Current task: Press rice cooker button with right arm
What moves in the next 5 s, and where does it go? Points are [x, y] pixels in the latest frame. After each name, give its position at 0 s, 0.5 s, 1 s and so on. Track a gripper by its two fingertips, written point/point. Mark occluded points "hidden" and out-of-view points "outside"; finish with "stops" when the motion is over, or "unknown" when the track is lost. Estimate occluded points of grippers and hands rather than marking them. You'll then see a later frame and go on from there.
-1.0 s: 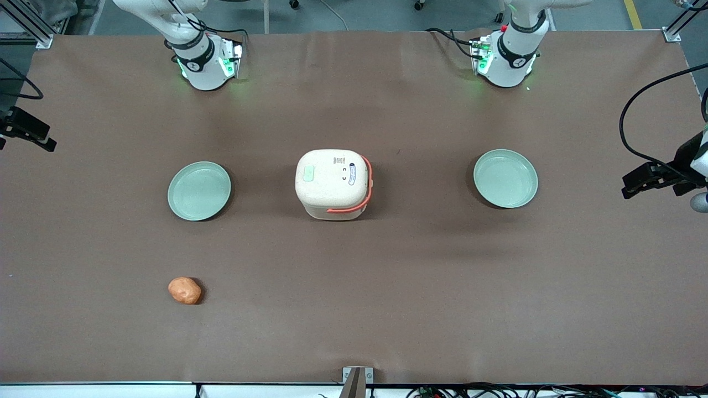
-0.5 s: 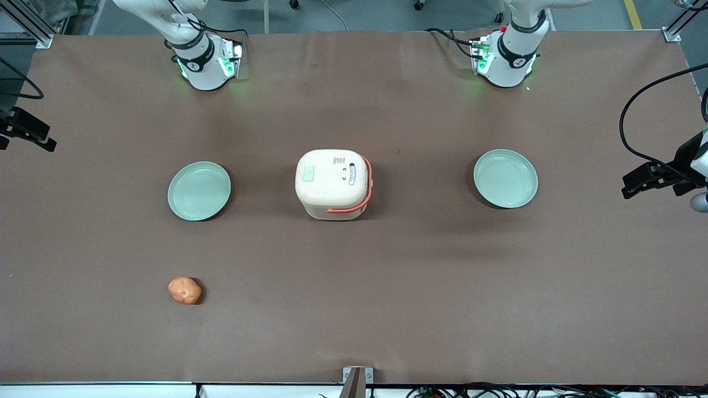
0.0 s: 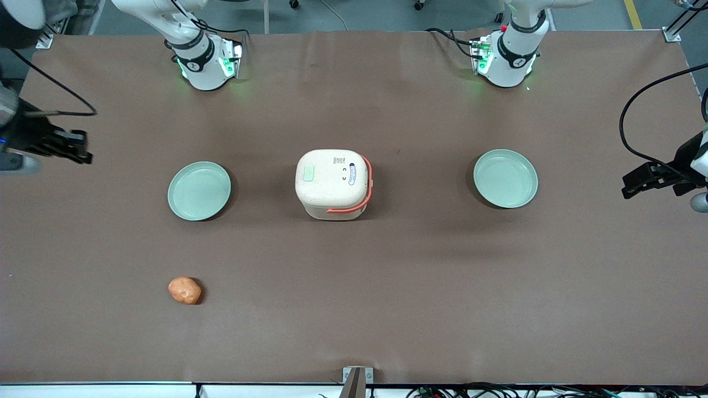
white rice cooker lid: [332, 178] [332, 178] [332, 178] [332, 178] [332, 178] [332, 178] [332, 178] [348, 164] [359, 163] stops
gripper: [86, 161]/[94, 161] [202, 167]/[203, 167] [284, 172]/[285, 172] [299, 179]/[299, 179] [303, 176]/[304, 176] [305, 177]/[305, 177] [304, 176]/[304, 176] [264, 159]/[265, 159] [172, 172]/[185, 175] [82, 169]/[117, 178] [32, 148]/[74, 150]

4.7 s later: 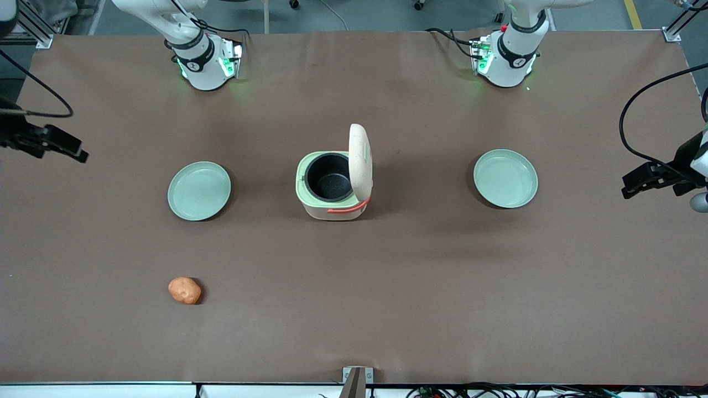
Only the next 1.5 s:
gripper: [46, 155]/[86, 160] [23, 146]/[68, 149] [18, 146]/[64, 148] [5, 145]/[51, 148]

